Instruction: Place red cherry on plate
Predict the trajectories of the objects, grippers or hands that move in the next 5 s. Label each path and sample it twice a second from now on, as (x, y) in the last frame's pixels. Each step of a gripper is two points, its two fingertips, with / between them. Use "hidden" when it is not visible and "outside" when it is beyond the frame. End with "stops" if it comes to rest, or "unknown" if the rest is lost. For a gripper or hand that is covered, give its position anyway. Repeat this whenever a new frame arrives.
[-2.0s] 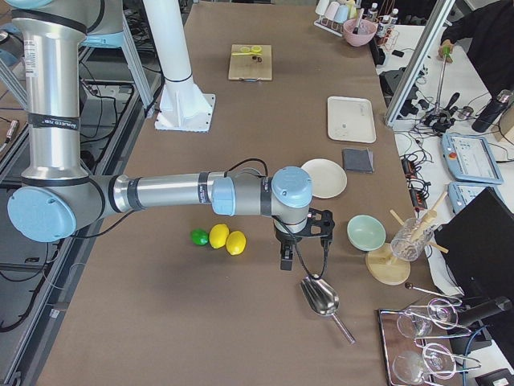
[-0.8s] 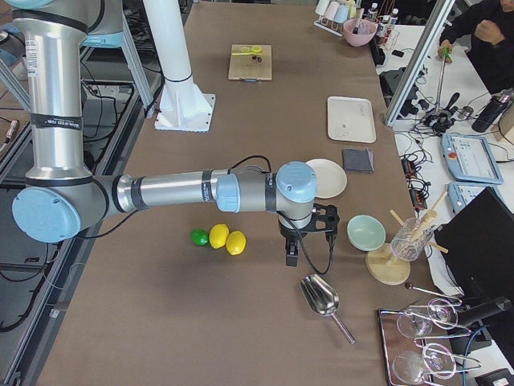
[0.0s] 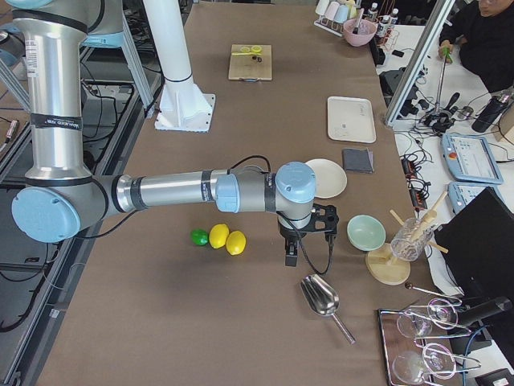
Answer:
robot's right gripper: (293, 232)/(291, 261) (292, 232)/(291, 260) (293, 231)/(291, 260) (293, 231)/(292, 260) (295, 231)/(295, 260) (303, 225)/(307, 252) (318, 209)/(324, 233) (325, 188)/(331, 208) (322, 181)/(325, 199) (320, 188)/(323, 207) (319, 191)/(321, 203)

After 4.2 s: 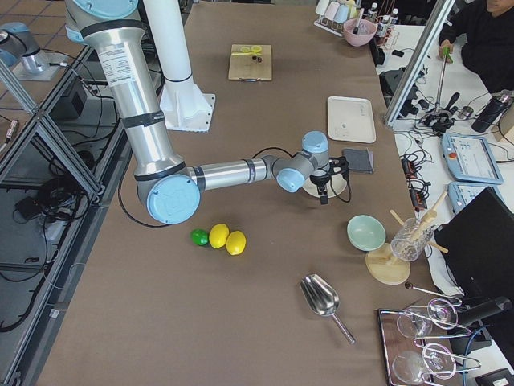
round cream plate: (323, 179) (323, 176) (322, 174) (322, 172) (324, 168) (317, 148) (308, 127) (300, 110) (294, 110) (288, 110) (284, 109)
robot's right gripper: (321, 185)/(324, 203) (319, 189)/(322, 207) (319, 193)/(320, 199) (324, 189)/(324, 191) (326, 185)/(326, 186) (329, 165)/(329, 165) (318, 135)/(318, 136) (301, 120)/(301, 121) (289, 120)/(289, 120) (288, 116)/(289, 124) (302, 108)/(302, 126)

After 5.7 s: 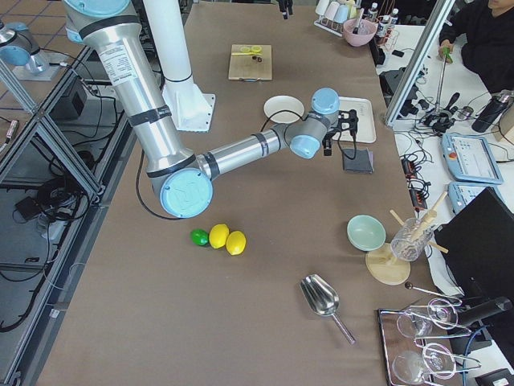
pair of dark red cherries: (257, 59) (257, 59) (257, 59) (257, 59) (257, 59) (257, 59) (257, 59) (256, 59) (264, 60) (276, 61) (280, 84)
robot's left gripper: (291, 14)/(286, 19) (277, 28)/(271, 33) (268, 40)/(262, 46) (263, 46)/(257, 53) (262, 50)/(256, 56) (260, 53)/(257, 56) (259, 54)/(256, 57) (256, 55)/(256, 55) (262, 48)/(262, 49) (275, 52)/(275, 52) (282, 80)/(281, 80)
robot's right gripper: (326, 131)/(327, 151) (325, 149)/(326, 171) (324, 152)/(326, 174) (325, 153)/(326, 175) stops

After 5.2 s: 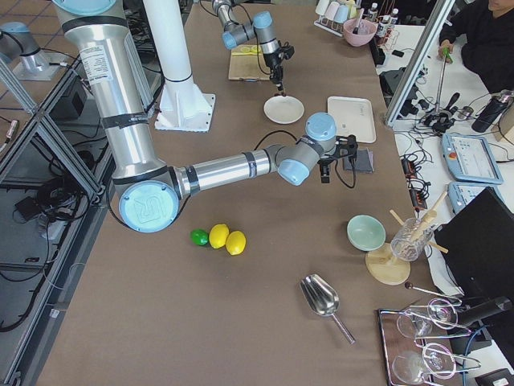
pair of dark red cherries: (280, 95) (279, 105) (278, 111) stops
robot's left gripper: (280, 89)/(280, 89) (278, 102)/(278, 102) (281, 101)/(279, 103) (293, 81)/(288, 91) (318, 52)/(315, 61) (325, 40)/(323, 48) (322, 27)/(320, 35) (310, 1)/(308, 8) outside stops
robot's right gripper: (325, 156)/(326, 178) (325, 155)/(326, 177) (325, 155)/(326, 177) (322, 159)/(322, 181) (318, 181)/(320, 204) (315, 217)/(319, 242) (301, 245)/(306, 273) stops

